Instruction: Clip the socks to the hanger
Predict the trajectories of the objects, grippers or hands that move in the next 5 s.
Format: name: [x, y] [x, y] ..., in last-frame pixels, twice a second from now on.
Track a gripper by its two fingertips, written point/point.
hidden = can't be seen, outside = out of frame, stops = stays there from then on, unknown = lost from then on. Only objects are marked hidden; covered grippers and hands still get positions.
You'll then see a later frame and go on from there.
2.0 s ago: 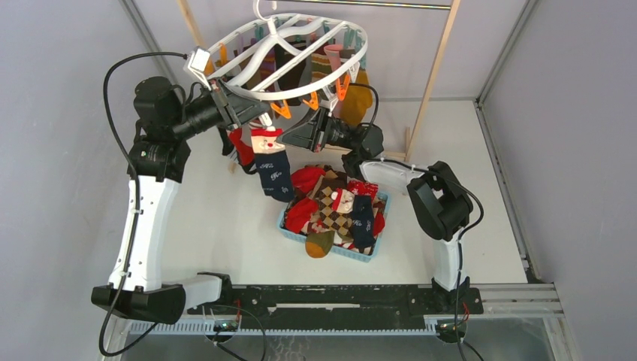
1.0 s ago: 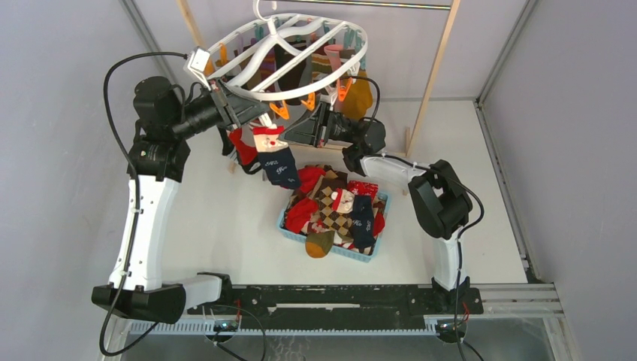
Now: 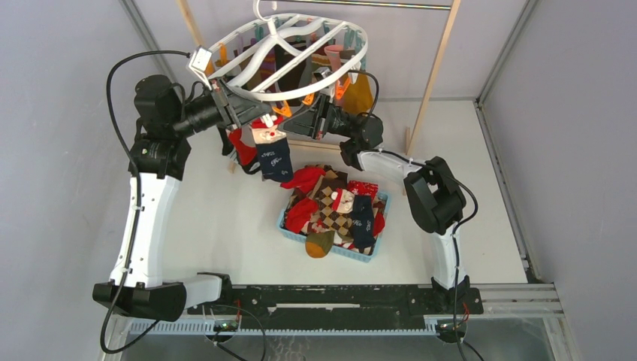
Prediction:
navy Santa sock: [272, 151] [273, 149] [276, 148] [279, 147] [274, 145] [259, 149] [249, 143] [242, 138] stops
robot's left gripper: [270, 107]/[270, 107] [270, 107]/[270, 107] [270, 107]/[270, 107] [265, 107]/[272, 108] [262, 119]/[272, 121] [260, 120]/[260, 120] [241, 115]/[241, 115] [232, 108]/[232, 108] stops
robot's right gripper: [279, 124]/[279, 124] [279, 120]/[279, 120] [278, 119]/[278, 119] [277, 117]/[277, 117] [276, 115]/[276, 115] [283, 129]/[277, 122] [288, 149]/[293, 144] [313, 161]/[327, 149] [290, 129]/[301, 117] [272, 119]/[279, 105] [272, 115]/[273, 102]

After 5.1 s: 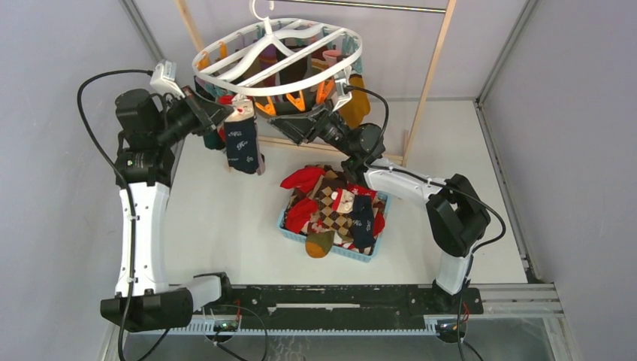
navy Santa sock: [240, 136] [244, 137] [284, 139] [273, 136] [277, 137] [280, 138] [274, 137] [276, 136] [276, 138] [274, 135] [271, 142]
robot's left gripper: [232, 108]/[232, 108] [229, 111]/[233, 110] [228, 117]/[236, 116] [230, 118]/[237, 118] [231, 119]/[238, 118] [232, 120]/[239, 119] [232, 121]/[239, 121] [232, 122]/[239, 121] [232, 122]/[239, 121] [242, 114]/[250, 116] [263, 105]/[276, 105]
robot's right gripper: [269, 118]/[270, 106] [269, 112]/[270, 110] [272, 111]/[273, 104] [275, 125]/[280, 113] [293, 115]/[293, 102] [283, 117]/[281, 105] [284, 115]/[283, 105] [289, 113]/[289, 103] [284, 113]/[285, 107] [279, 108]/[281, 105] [270, 115]/[273, 112]

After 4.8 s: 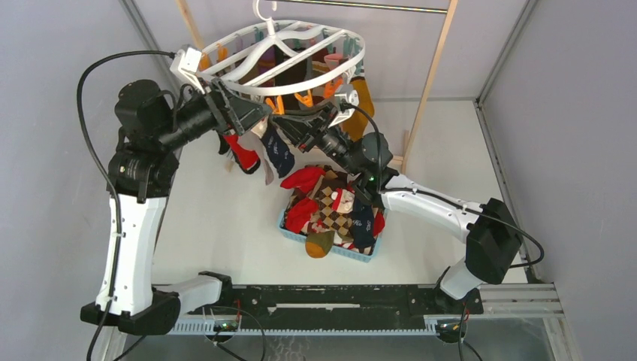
robot's left gripper: [257, 105]/[271, 107] [268, 101]/[280, 101] [271, 97]/[276, 97] [272, 97]/[272, 97] [274, 103]/[274, 103] stops
robot's right gripper: [273, 115]/[275, 113] [266, 114]/[269, 111] [263, 111]/[266, 108] [285, 146]/[302, 132] [329, 190]/[346, 183] [335, 204]/[349, 200] [342, 197]/[342, 197] [322, 208]/[337, 200] [324, 213]/[336, 195] [328, 222]/[333, 205] [333, 207]/[333, 207]

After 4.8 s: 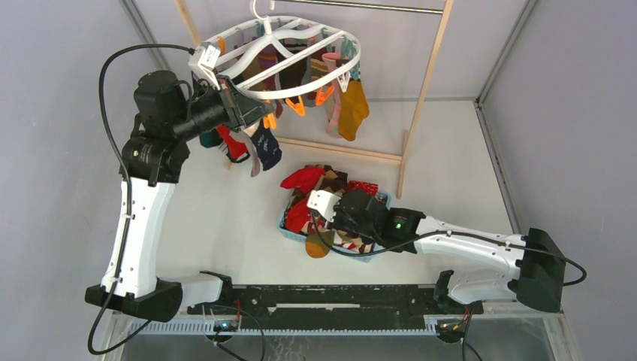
navy Santa sock: [350, 219] [343, 207] [314, 181] [298, 170] [288, 164] [282, 163] [281, 163] [279, 162] [276, 161] [277, 157] [286, 152]
robot's right gripper: [331, 213]/[333, 208] [326, 193]/[326, 193] [294, 155]/[294, 155] [283, 138]/[283, 138] [279, 136]/[279, 136] [275, 135]/[275, 135] [275, 134]/[275, 134] [275, 133]/[275, 133] [273, 126]/[273, 126] [276, 124]/[276, 124] [281, 118]/[282, 118]

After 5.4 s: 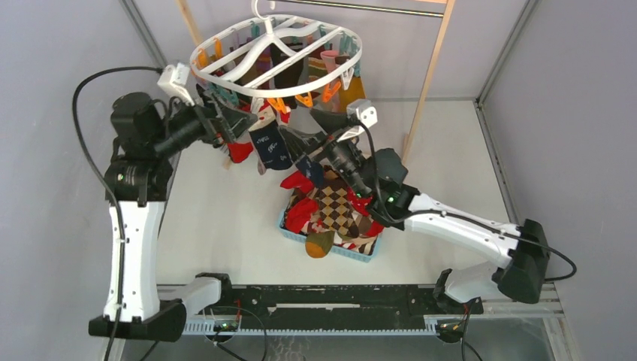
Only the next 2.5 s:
navy Santa sock: [268, 140] [280, 135] [283, 139] [280, 136] [276, 137] [273, 138]
robot's left gripper: [233, 115]/[256, 116] [214, 156]/[236, 159] [218, 187]/[240, 186] [206, 177]/[230, 172] stops
robot's right gripper: [282, 125]/[311, 110] [365, 161]/[394, 153] [444, 174]/[470, 191] [448, 185]/[471, 201] [423, 175]/[450, 182] [426, 171]/[453, 177]

